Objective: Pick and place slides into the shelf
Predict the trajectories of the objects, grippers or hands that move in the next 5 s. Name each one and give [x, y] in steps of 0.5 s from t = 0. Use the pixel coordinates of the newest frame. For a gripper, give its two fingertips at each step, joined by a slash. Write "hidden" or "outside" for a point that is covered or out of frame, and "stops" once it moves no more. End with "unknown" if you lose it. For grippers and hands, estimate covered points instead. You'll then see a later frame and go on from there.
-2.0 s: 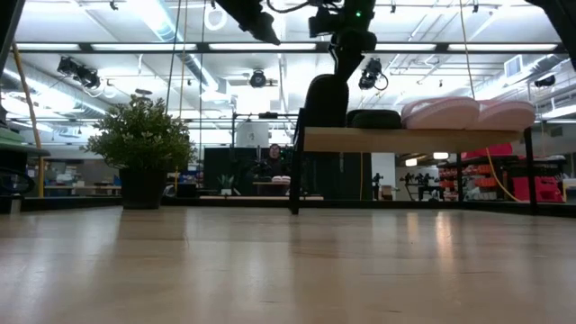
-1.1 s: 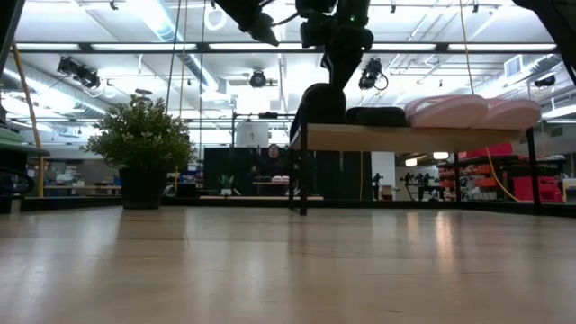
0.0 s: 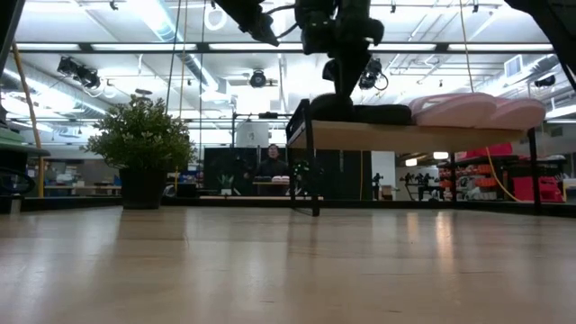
robot's left gripper: [274, 40]/[278, 44] [274, 40]/[278, 44] [272, 41]/[277, 45] [282, 31]/[285, 25] [272, 32]/[271, 26] [262, 35]/[261, 33] [257, 28]/[257, 27] [251, 54]/[251, 54] [194, 52]/[194, 52] [167, 46]/[167, 46] [156, 38]/[156, 38]
robot's right gripper: [347, 99]/[342, 105] [357, 84]/[350, 94] [332, 89]/[331, 91] [331, 92]/[331, 92] [343, 109]/[343, 109] [332, 76]/[332, 77] [333, 71]/[333, 71] [347, 52]/[347, 52] [362, 17]/[362, 17] stops

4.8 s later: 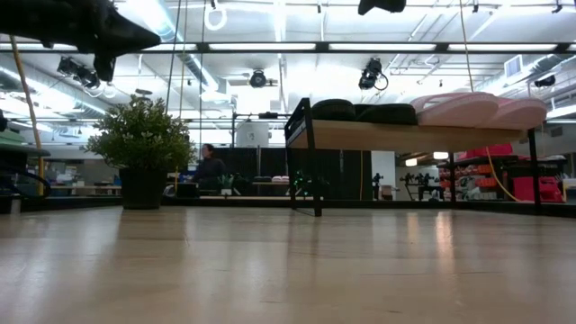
robot's left gripper: [161, 42]/[161, 42] [144, 44]/[144, 44] [151, 42]/[151, 42] [149, 50]/[149, 50] [141, 76]/[141, 76] [143, 91]/[143, 91] [145, 90]/[142, 86] stops
robot's right gripper: [361, 13]/[361, 13] [361, 14]/[361, 14] [361, 11]/[361, 11] [361, 11]/[361, 11] [364, 9]/[364, 9] outside [439, 5]/[439, 5] [448, 30]/[448, 30] [466, 40]/[466, 40] [470, 58]/[470, 58] [471, 38]/[471, 38]

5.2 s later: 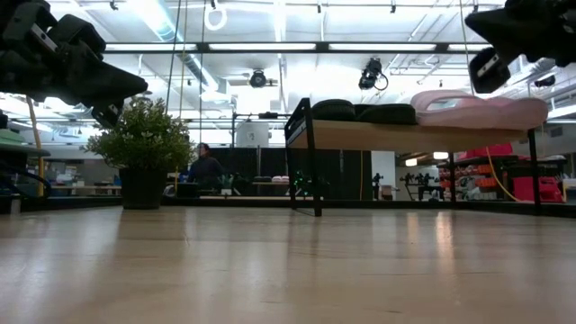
robot's right gripper: [468, 22]/[468, 22] [475, 8]/[475, 8] [475, 6]/[475, 6] [472, 23]/[472, 23] [472, 48]/[472, 48] stops

